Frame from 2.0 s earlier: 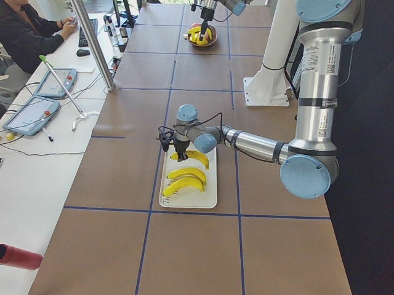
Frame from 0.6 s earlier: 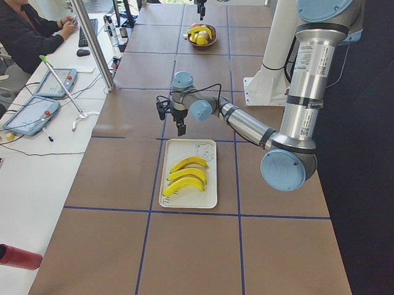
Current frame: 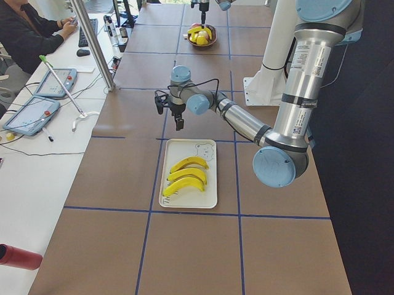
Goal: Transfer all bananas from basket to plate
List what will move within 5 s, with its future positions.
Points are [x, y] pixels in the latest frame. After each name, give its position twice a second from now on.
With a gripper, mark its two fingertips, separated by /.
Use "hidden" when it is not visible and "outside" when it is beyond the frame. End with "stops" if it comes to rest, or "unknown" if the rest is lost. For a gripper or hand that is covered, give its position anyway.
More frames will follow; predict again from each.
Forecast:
yellow banana: [200, 30] [200, 30] [200, 30] [200, 30] [197, 22] [194, 21] [192, 38] [190, 55] [190, 61] stops
robot's left gripper: [178, 130]/[174, 117] [178, 130]/[174, 116] [178, 130]/[174, 117] [178, 130]/[174, 117] [178, 129]/[174, 116] [177, 123]/[173, 109] [183, 94]/[180, 80] [186, 73]/[183, 57] [186, 67]/[183, 52] [187, 70]/[184, 55] [190, 69]/[187, 56]
robot's right gripper: [204, 29]/[204, 26] [205, 30]/[205, 27] [205, 30]/[205, 27] [205, 30]/[205, 29] [203, 22]/[203, 21] [198, 17]/[198, 17] [193, 39]/[192, 39] [196, 60]/[196, 59] [201, 63]/[200, 62] [202, 61]/[202, 60] [203, 61]/[202, 60]

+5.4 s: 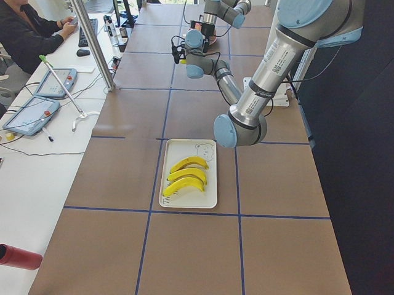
yellow banana: [193, 63] [191, 67] [186, 101] [183, 133] [187, 138] [191, 144] stops
robot's left gripper: [191, 65]/[190, 59] [188, 68]/[187, 63] [173, 100]/[172, 95] [174, 137]/[173, 132] [184, 146]/[182, 142] [190, 149]/[187, 137] [173, 155]/[175, 140] [157, 180]/[162, 161] [164, 200]/[168, 179] [166, 206]/[170, 184] [169, 209]/[172, 187]
robot's right gripper: [203, 60]/[202, 59] [206, 53]/[204, 52] [210, 43]/[207, 42] [208, 40]/[206, 39] [207, 41]/[206, 39] [206, 39]/[204, 37] [198, 30]/[197, 26] [188, 12]/[186, 7] outside [195, 0]/outside outside

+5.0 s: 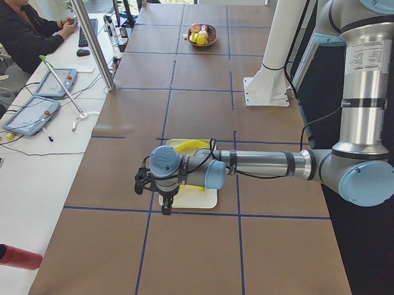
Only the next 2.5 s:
robot's left gripper: [169, 209]/[172, 187] [170, 213]/[173, 190] [169, 214]/[173, 192] [170, 218]/[174, 195] stops

